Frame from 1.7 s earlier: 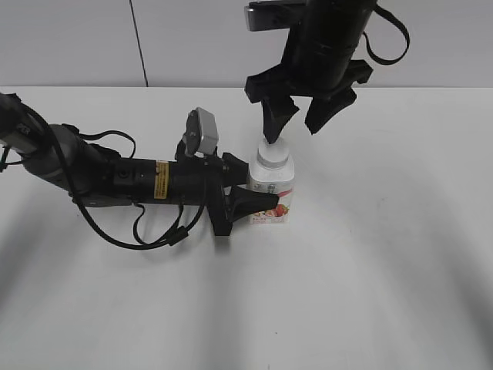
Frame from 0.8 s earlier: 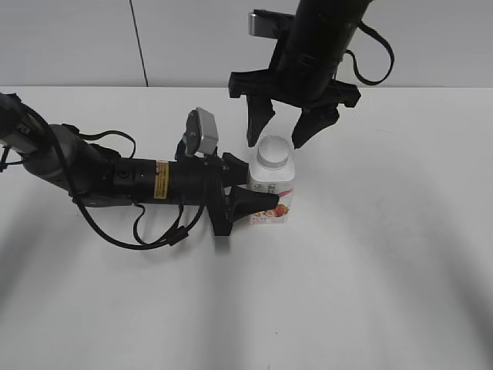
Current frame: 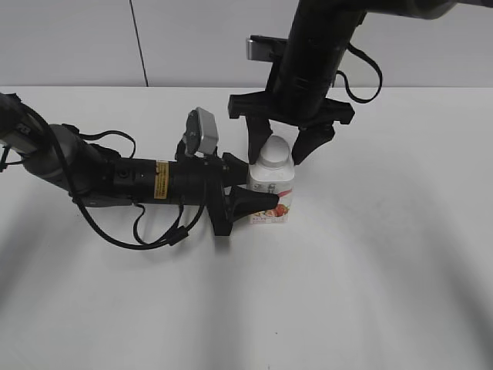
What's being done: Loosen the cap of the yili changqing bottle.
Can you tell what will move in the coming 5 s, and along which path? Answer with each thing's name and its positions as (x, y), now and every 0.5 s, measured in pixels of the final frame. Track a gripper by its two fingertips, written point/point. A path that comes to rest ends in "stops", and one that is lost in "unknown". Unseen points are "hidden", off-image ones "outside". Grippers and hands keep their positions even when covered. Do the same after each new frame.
white bottle cap: (274, 151) (275, 152) (276, 153) (279, 152) (281, 152) (284, 151) (295, 130) (357, 111) (401, 134) (414, 178) (421, 203)
robot's right gripper: (253, 159)/(291, 160) (257, 162)/(289, 162) (260, 163)/(287, 162) (268, 169)/(286, 156) (270, 168)/(282, 151) (278, 167)/(289, 149) (286, 153)/(298, 135) (330, 114)/(353, 104) (406, 164)/(432, 162) (408, 200)/(434, 200) (405, 212)/(430, 213)

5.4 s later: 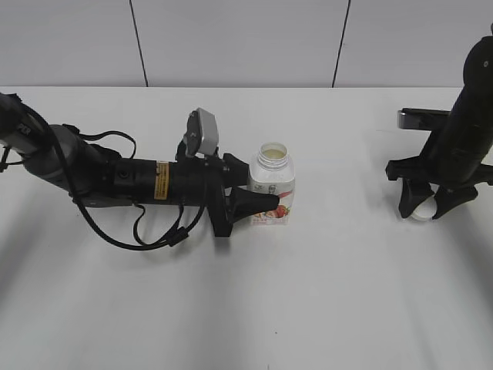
white bottle cap: (421, 208) (411, 218) stops
robot's left gripper: (273, 185)/(278, 203) (273, 186)/(278, 204) (273, 185)/(278, 203) (275, 179)/(282, 204) (280, 147)/(287, 172) (277, 84)/(288, 100) (167, 32)/(195, 41) (69, 16)/(106, 29) (16, 56)/(54, 68) outside outside/(33, 114)
robot's right gripper: (406, 215)/(432, 216) (400, 210)/(437, 211) (402, 190)/(440, 191) (401, 179)/(440, 181) (403, 167)/(443, 170) (399, 138)/(438, 142) (396, 114)/(435, 119) (399, 115)/(437, 118) stops

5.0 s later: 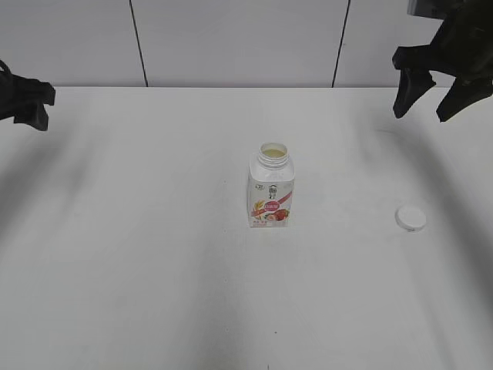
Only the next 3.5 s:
robot's left gripper: outside/(33, 114) outside/(34, 119) outside/(7, 134) outside outside stops
robot's right gripper: (400, 115)/(439, 118) (435, 92)/(478, 92) outside outside outside stops

